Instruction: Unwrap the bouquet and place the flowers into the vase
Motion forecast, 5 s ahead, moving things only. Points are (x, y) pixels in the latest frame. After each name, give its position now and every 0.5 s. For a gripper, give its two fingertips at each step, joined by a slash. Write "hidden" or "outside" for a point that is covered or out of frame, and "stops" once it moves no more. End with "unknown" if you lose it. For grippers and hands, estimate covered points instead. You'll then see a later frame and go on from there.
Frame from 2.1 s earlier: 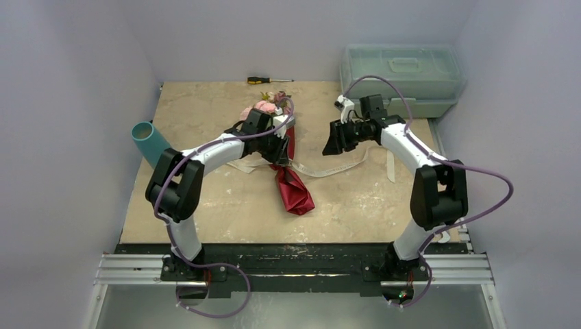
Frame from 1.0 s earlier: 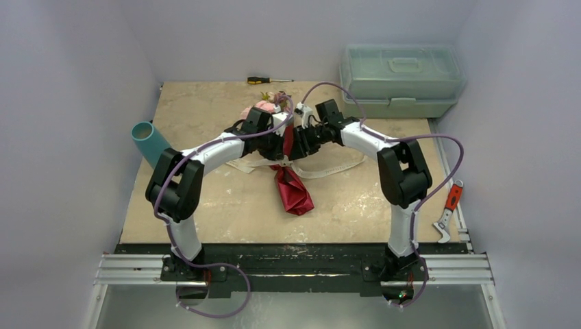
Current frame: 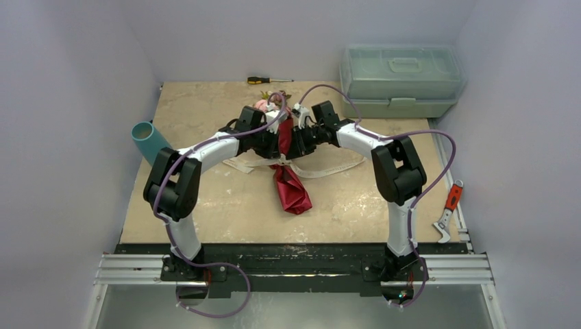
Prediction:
bouquet in red wrapping: (282, 150) (282, 150) (273, 149) (268, 149) stops
robot's left gripper: (280, 156)/(281, 156) (280, 157)/(281, 157) (269, 155)/(269, 155) (264, 153)/(265, 153) (266, 154)/(267, 154) (266, 154)/(267, 154) (267, 154)/(267, 154) (267, 154)/(268, 155) (261, 153)/(262, 153) stops
robot's right gripper: (286, 158)/(288, 157) (286, 159)/(287, 159) (296, 161)/(296, 161) (301, 164)/(306, 163) (276, 162)/(282, 159) (279, 163)/(280, 163) (275, 156)/(280, 153) (275, 161)/(275, 161) (300, 155)/(300, 155) (300, 164)/(306, 160) (271, 163)/(277, 158)

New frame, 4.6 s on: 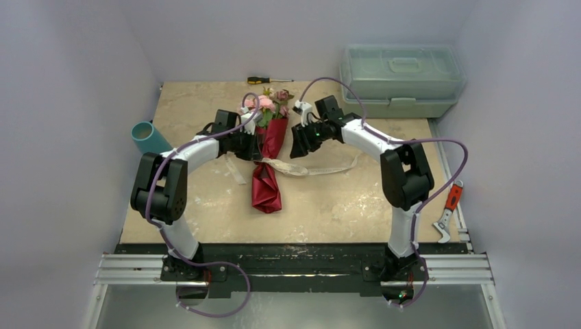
cream ribbon: (302, 167) (306, 166) (310, 166) (310, 168) (310, 169) (310, 169) (315, 168) (327, 163) stops
robot's right gripper: (290, 157)/(297, 152) (274, 163)/(277, 162) (294, 155)/(295, 155) (305, 161)/(312, 156) (275, 166)/(279, 162) (279, 168)/(283, 165) (291, 162)/(291, 162) (339, 147)/(339, 147) (350, 120)/(355, 118) (316, 135)/(324, 131) (288, 163)/(295, 159)

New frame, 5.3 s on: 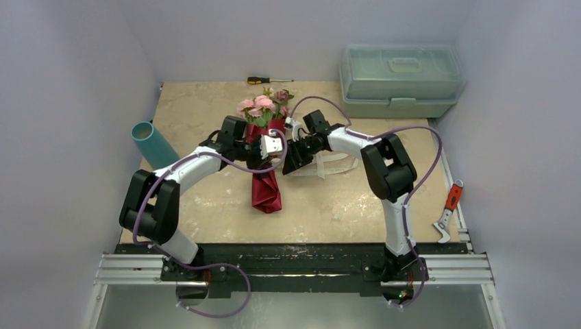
robot's left gripper: (272, 158)/(273, 163) (278, 165)/(277, 170) (286, 162)/(284, 172) (289, 163)/(287, 169) (286, 150)/(286, 175) (272, 144)/(280, 167) (275, 148)/(279, 170) (278, 153)/(282, 175) (278, 155)/(282, 177) (278, 151)/(282, 175) (280, 165)/(280, 171)
robot's right gripper: (283, 172)/(290, 169) (284, 164)/(284, 164) (283, 155)/(283, 154) (282, 150)/(282, 150) (284, 156)/(284, 156) (284, 160)/(284, 160) (291, 147)/(291, 147) (297, 150)/(298, 150) (306, 149)/(307, 148) (295, 146)/(305, 144) (281, 144)/(295, 143)

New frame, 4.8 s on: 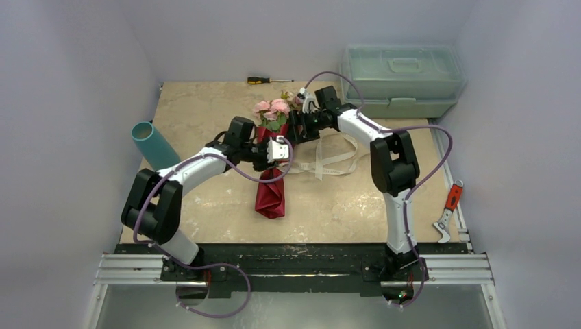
bouquet in red wrapping: (273, 152) (274, 152) (274, 152) (271, 152) (271, 150) (271, 149) (276, 150) (278, 148) (280, 147) stops
robot's left gripper: (279, 155)/(279, 166) (285, 163)/(284, 169) (283, 165)/(282, 171) (278, 162)/(277, 169) (279, 161)/(279, 161) (277, 155)/(278, 155) (280, 154)/(280, 155) (283, 153)/(284, 153) (286, 151)/(287, 151) (281, 149)/(282, 149) (280, 141)/(280, 141)
robot's right gripper: (284, 143)/(297, 142) (283, 147)/(296, 148) (283, 148)/(296, 148) (281, 149)/(294, 146) (282, 148)/(294, 145) (283, 147)/(296, 143) (296, 133)/(312, 129) (295, 164)/(309, 161) (284, 173)/(301, 170) (288, 174)/(296, 172) (292, 173)/(297, 172)

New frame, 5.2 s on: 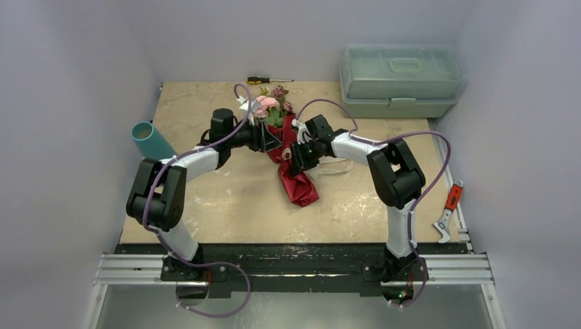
robot's left gripper: (274, 140)/(282, 143) (279, 153)/(282, 159) (288, 156)/(290, 161) (285, 153)/(288, 162) (289, 154)/(292, 161) (293, 154)/(294, 157) (297, 159)/(297, 160) (296, 153)/(297, 153) (298, 150)/(298, 151) (280, 146)/(281, 147) (280, 147)/(280, 147)
robot's right gripper: (292, 173)/(297, 172) (292, 174)/(297, 172) (293, 174)/(298, 172) (296, 177)/(301, 175) (297, 178)/(302, 176) (299, 178)/(304, 177) (299, 178)/(304, 177) (299, 178)/(304, 177) (299, 178)/(304, 177) (294, 180)/(307, 176) (310, 171)/(320, 168)

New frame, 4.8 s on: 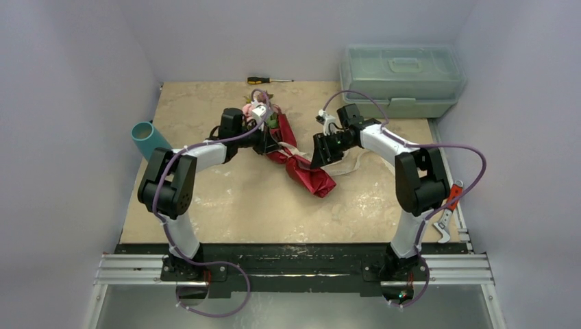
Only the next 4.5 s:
bouquet in red wrapping: (286, 144) (273, 147) (273, 148) (280, 152) (281, 152) (281, 152) (281, 151) (287, 144) (309, 130) (289, 144)
cream ribbon: (335, 158) (330, 161) (330, 162) (327, 166) (328, 166) (327, 166) (324, 163) (315, 144) (312, 138) (305, 147)
robot's left gripper: (281, 146)/(281, 147) (274, 149)/(280, 157) (247, 143)/(260, 145) (253, 143)/(265, 144) (261, 133)/(271, 149) (274, 147)/(280, 167) (264, 142)/(273, 160) (246, 130)/(259, 145) (239, 129)/(255, 144) (238, 130)/(254, 145)
robot's right gripper: (310, 168)/(317, 166) (307, 180)/(317, 176) (302, 181)/(309, 179) (295, 189)/(301, 185) (323, 175)/(332, 167) (336, 181)/(346, 169) (343, 176)/(343, 176) (317, 72)/(317, 72) (260, 101)/(260, 101) (256, 110)/(257, 110)

